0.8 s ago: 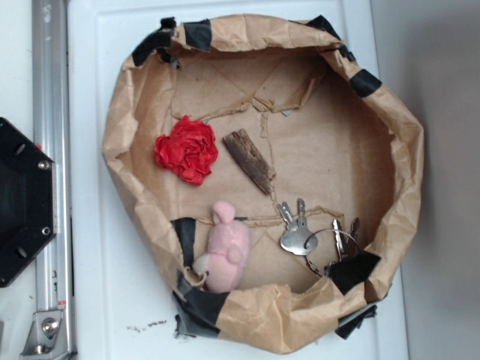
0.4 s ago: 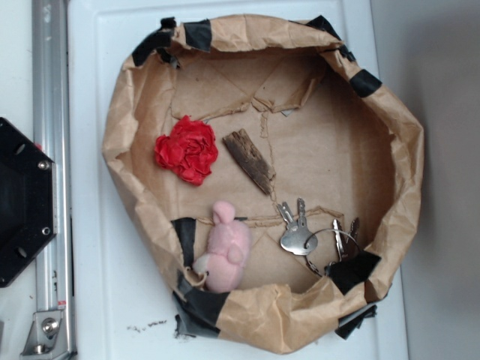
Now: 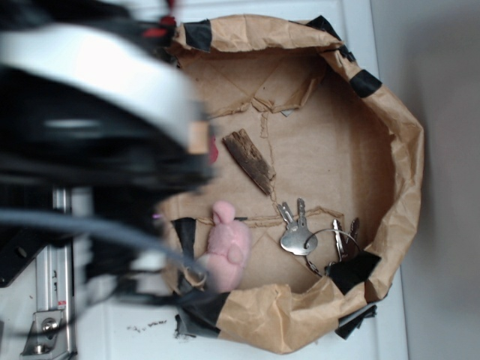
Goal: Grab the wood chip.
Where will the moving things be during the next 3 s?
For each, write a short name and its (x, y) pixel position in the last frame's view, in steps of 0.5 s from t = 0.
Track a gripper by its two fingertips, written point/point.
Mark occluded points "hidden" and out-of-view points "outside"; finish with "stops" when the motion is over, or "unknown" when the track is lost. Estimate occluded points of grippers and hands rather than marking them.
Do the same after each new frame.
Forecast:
brown wood chip: (250, 160) (250, 160) (250, 160) (249, 160) (248, 159) (256, 147) (283, 116)
pink plush bunny: (224, 250) (225, 250) (226, 250) (235, 249) (244, 249) (250, 249) (257, 247)
black robot gripper: (150, 229)/(169, 105) (224, 196)/(262, 118) (224, 193)/(266, 127) (231, 181)/(262, 139) (237, 170)/(257, 148) (246, 158)/(265, 137) (272, 128)/(291, 106)

